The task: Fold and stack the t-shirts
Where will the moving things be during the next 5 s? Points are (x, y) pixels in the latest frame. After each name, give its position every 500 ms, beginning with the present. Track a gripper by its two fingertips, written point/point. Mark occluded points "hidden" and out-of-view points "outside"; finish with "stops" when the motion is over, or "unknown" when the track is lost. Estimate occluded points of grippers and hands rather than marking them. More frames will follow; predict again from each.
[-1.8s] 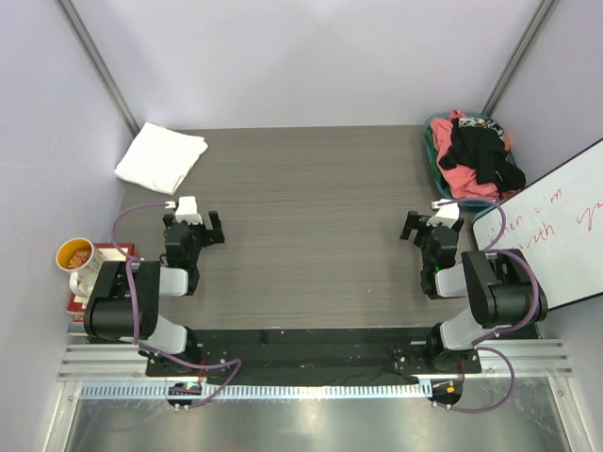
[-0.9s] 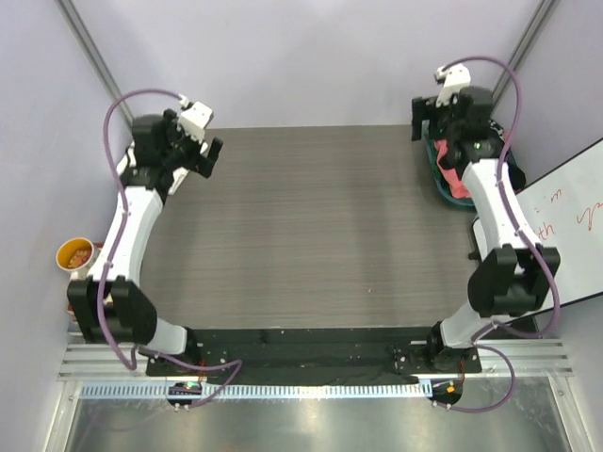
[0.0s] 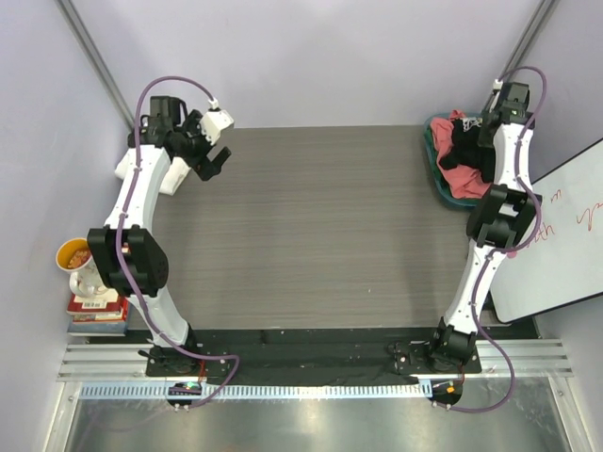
black floral-print t-shirt: (480, 153) (455, 119) (435, 85) (357, 71) (318, 140) (330, 194) (330, 195) (330, 195) (330, 195) (330, 195) (337, 188)
robot's left gripper: (201, 146)/(221, 171) (214, 146)/(230, 166) (229, 148)/(231, 150) (231, 145)/(231, 145) (219, 141)/(228, 149) (222, 149)/(241, 175) (251, 186)/(257, 211) stops
robot's right gripper: (486, 147)/(487, 147) (474, 111)/(475, 111) (440, 26)/(440, 26) outside (384, 76)/(398, 63) (399, 176)/(417, 149) (396, 155)/(415, 134) (395, 171)/(409, 153) (394, 193)/(405, 176) (389, 199)/(397, 185) (390, 191)/(390, 191)

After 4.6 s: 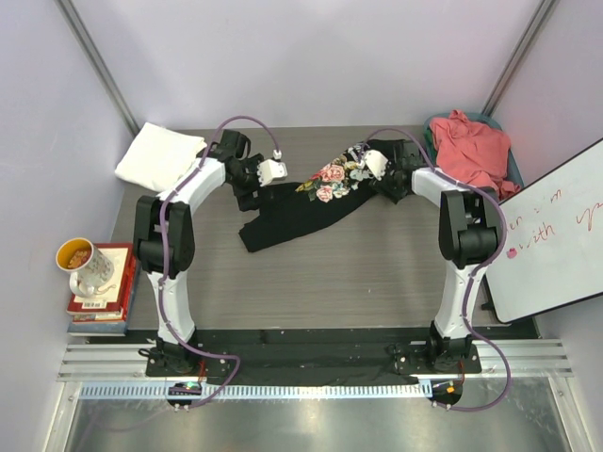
black floral-print t-shirt: (330, 195) (338, 187) (346, 180) (353, 172) (353, 173) (349, 173) (321, 165) (315, 170) (313, 180) (309, 185) (309, 185)
robot's left gripper: (252, 184)/(258, 208) (251, 183)/(257, 208) (258, 181)/(264, 207) (296, 171)/(301, 199) (304, 201)/(308, 220) (296, 206)/(296, 206) (245, 152)/(245, 152) (232, 185)/(232, 185) (232, 186)/(232, 187) (234, 161)/(240, 190) (260, 228)/(258, 239)
robot's right gripper: (388, 197)/(395, 186) (389, 183)/(389, 183) (405, 81)/(405, 81) (398, 89)/(398, 89) (396, 102)/(396, 102) (399, 105)/(399, 105) (401, 109)/(401, 109) (413, 99)/(413, 99) (386, 96)/(386, 96) (370, 117)/(370, 117) (371, 115)/(371, 115)

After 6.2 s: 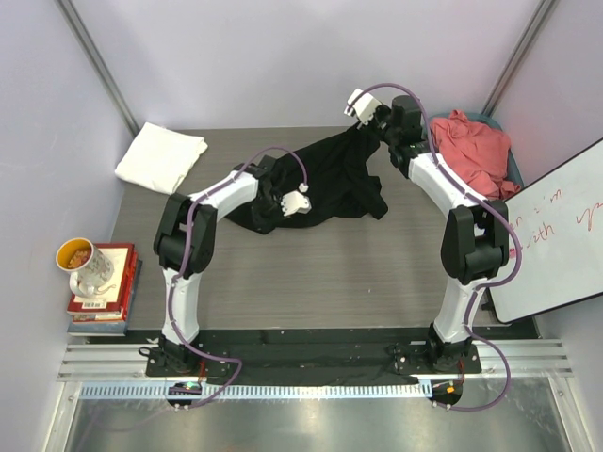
black floral-print t-shirt: (309, 185) (304, 164) (299, 141) (310, 175) (315, 234) (308, 170) (307, 131) (307, 175) (309, 225) (306, 233) (307, 242)
robot's left gripper: (268, 231)/(268, 231) (244, 149)/(244, 149) (198, 65)/(198, 65) (168, 143)/(168, 143) (164, 149)/(164, 149) (175, 87)/(175, 87) (107, 11)/(107, 11) (182, 193)/(182, 193) (189, 238)/(189, 238) (189, 279)/(189, 279) (186, 252)/(183, 287)
robot's right gripper: (372, 114)/(372, 114) (385, 102)/(385, 102) (420, 49)/(420, 49) (460, 106)/(460, 106) (437, 121)/(437, 121) (432, 45)/(432, 45) outside (423, 198)/(423, 198) (416, 226)/(416, 226) (418, 254)/(418, 254) (421, 281)/(417, 254)

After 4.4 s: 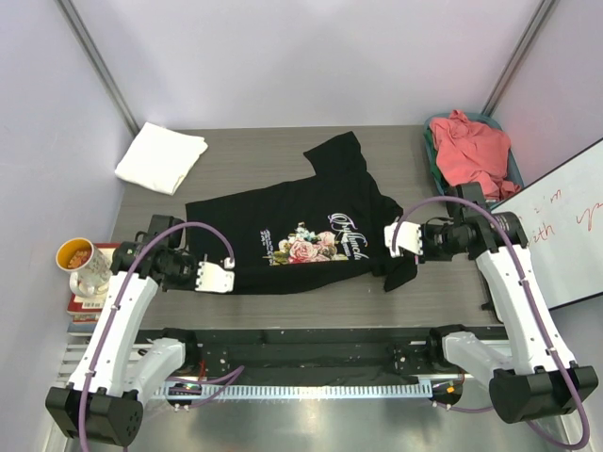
black floral-print t-shirt: (306, 231) (306, 241) (309, 247) (309, 247) (309, 247) (313, 243) (318, 237) (318, 236) (318, 236) (318, 236) (318, 230)
robot's left gripper: (187, 278)/(187, 278) (190, 262)/(184, 296) (191, 252)/(191, 252) (196, 222)/(196, 222) (198, 225)/(198, 225) (202, 209)/(202, 209) (206, 167)/(206, 167) (202, 176)/(202, 176) (206, 215)/(206, 215) (207, 219)/(207, 219) (206, 202)/(206, 202)
robot's right gripper: (417, 249)/(417, 249) (424, 287)/(418, 261) (400, 205)/(400, 205) (384, 200)/(384, 200) (382, 199)/(382, 199) (387, 182)/(387, 182) (396, 159)/(396, 159) (383, 152)/(383, 152) (345, 151)/(345, 151) (338, 158)/(338, 158) (347, 146)/(347, 146)

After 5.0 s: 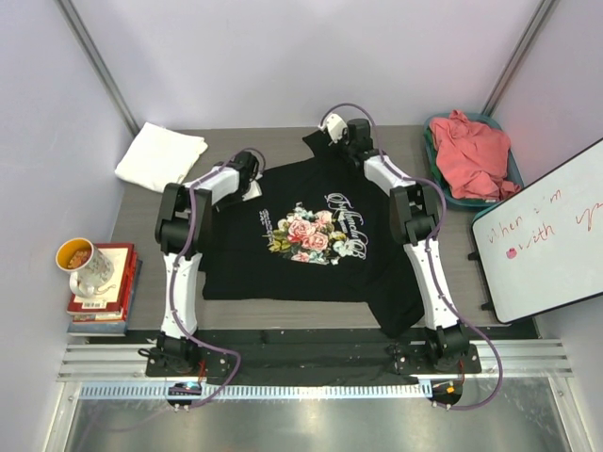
black floral-print t-shirt: (318, 231) (321, 219) stops
robot's left gripper: (206, 204)/(206, 204) (215, 176)/(215, 176) (207, 158)/(215, 180) (197, 195)/(207, 224) (198, 248)/(202, 277) (199, 252)/(202, 280) (202, 246)/(206, 273) (203, 246)/(207, 273) (203, 246)/(207, 271) (205, 250)/(208, 271) (207, 261)/(207, 261)
robot's right gripper: (345, 147)/(345, 147) (367, 139)/(367, 139) (368, 144)/(380, 133) (396, 213)/(404, 190) (410, 270)/(411, 248) (423, 309)/(416, 286) (421, 317)/(415, 297) (419, 302)/(416, 293) (415, 293)/(415, 293) (414, 282)/(414, 282) (414, 259)/(414, 259)

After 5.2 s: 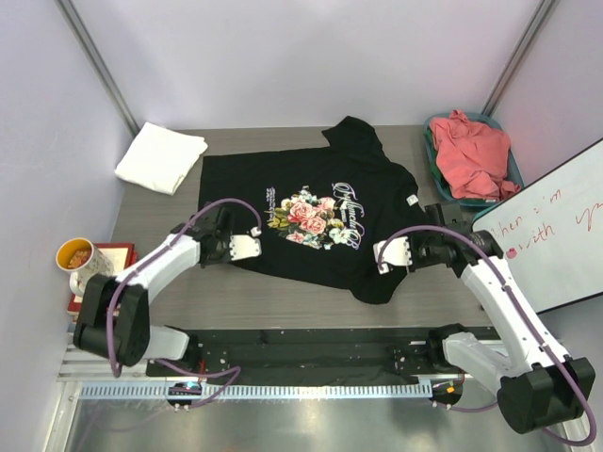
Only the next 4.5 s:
black floral-print t-shirt: (320, 214) (316, 214) (315, 217) (314, 219) (313, 217) (313, 213) (313, 209) (312, 203) stops
robot's left gripper: (209, 255)/(209, 255) (200, 260)/(200, 260) (192, 282)/(192, 282) (193, 286)/(193, 286) (196, 281)/(196, 281) (197, 262)/(197, 262) (196, 247)/(196, 247) (198, 238)/(198, 238) stops
robot's right gripper: (414, 248)/(414, 248) (419, 237)/(419, 237) (438, 259)/(438, 259) (441, 263)/(441, 263) (431, 242)/(431, 242) (429, 215)/(429, 215) (422, 201)/(422, 201) (418, 178)/(418, 178) (413, 172)/(413, 172) (410, 167)/(410, 167)

